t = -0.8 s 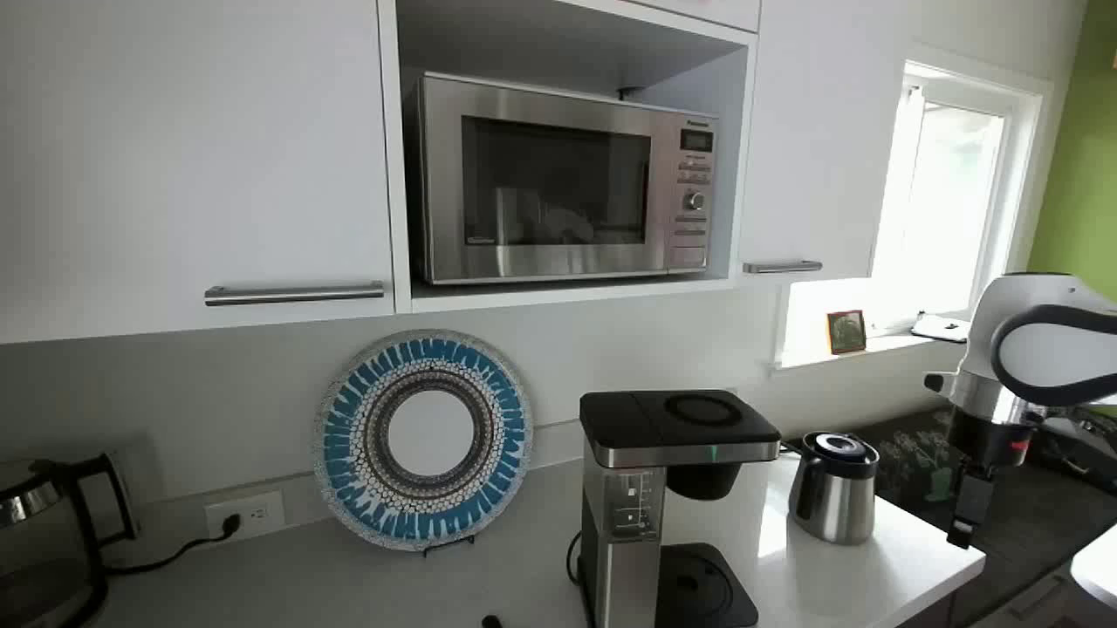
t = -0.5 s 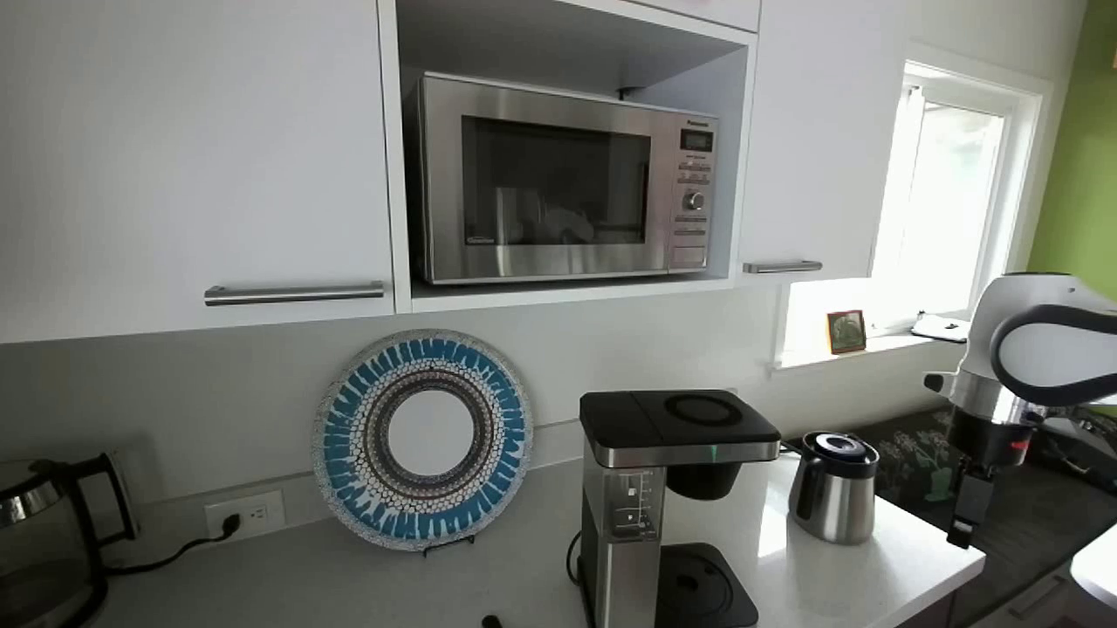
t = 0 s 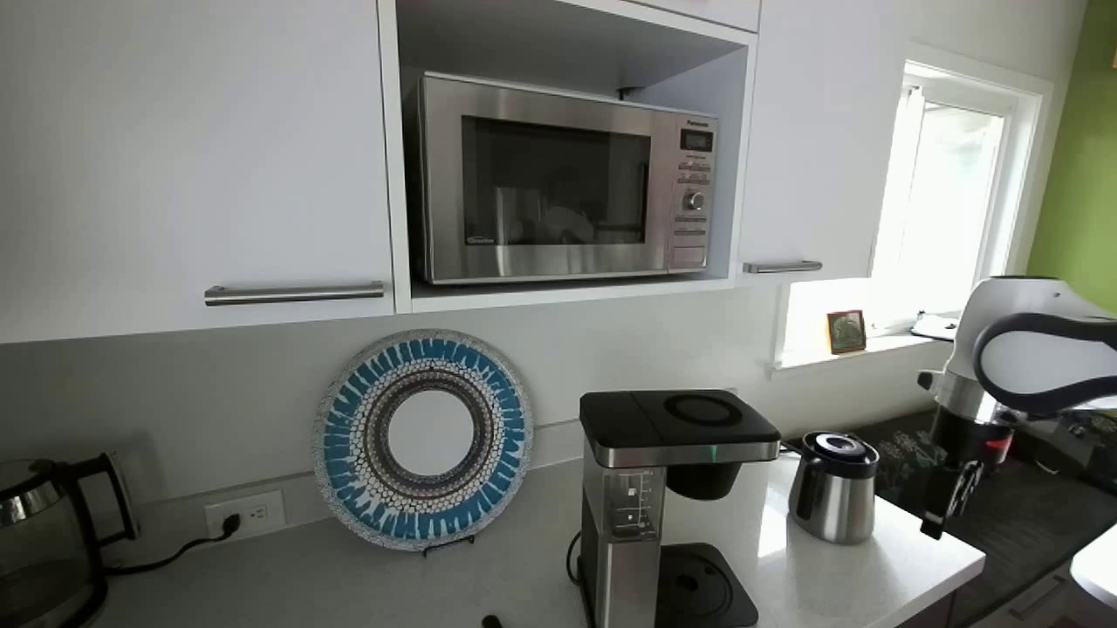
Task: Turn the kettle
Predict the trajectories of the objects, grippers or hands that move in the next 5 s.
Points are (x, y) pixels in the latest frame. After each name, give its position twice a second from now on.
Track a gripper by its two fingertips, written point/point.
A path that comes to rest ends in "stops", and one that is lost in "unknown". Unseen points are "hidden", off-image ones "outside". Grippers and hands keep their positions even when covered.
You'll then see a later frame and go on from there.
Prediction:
gripper: (948, 513)/(931, 536) (899, 501)/(855, 508) (877, 499)/(827, 496) (865, 476)/(812, 465) (850, 460)/(799, 446) (842, 463)/(792, 447) (826, 471)/(791, 457) (812, 471)/(796, 464) stops

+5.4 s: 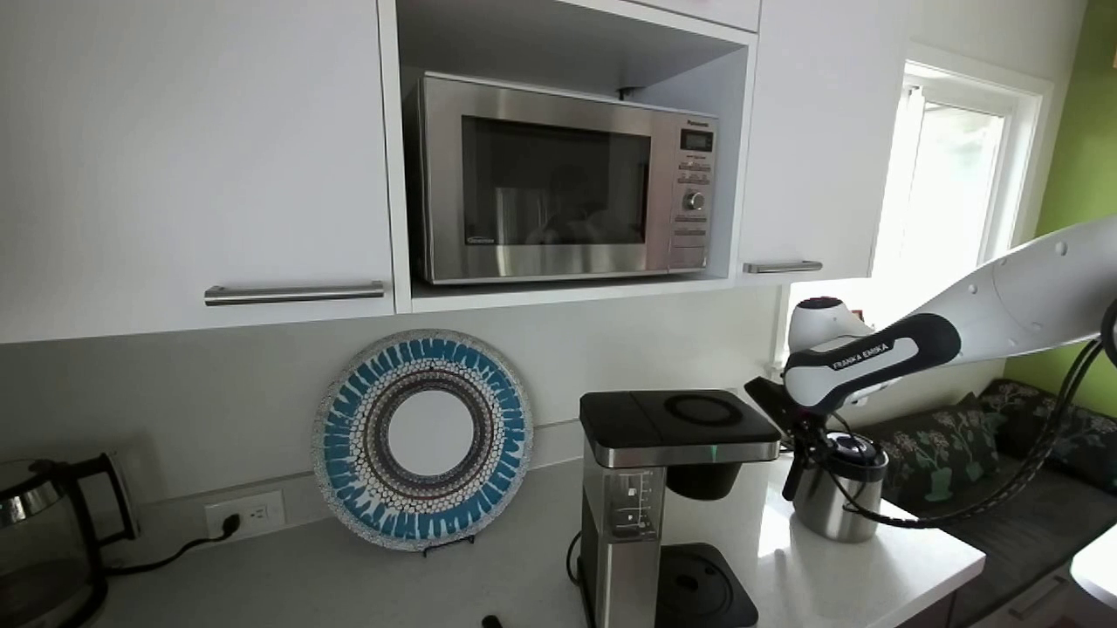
gripper: (809, 466)/(799, 456) (808, 464)/(803, 453) (805, 461)/(807, 452) (798, 463)/(805, 457) (801, 459)/(810, 453) (791, 452)/(812, 439) (805, 439)/(821, 421) (845, 433)/(839, 409) (884, 431)/(855, 405) (909, 430)/(862, 408) (924, 415)/(867, 404)

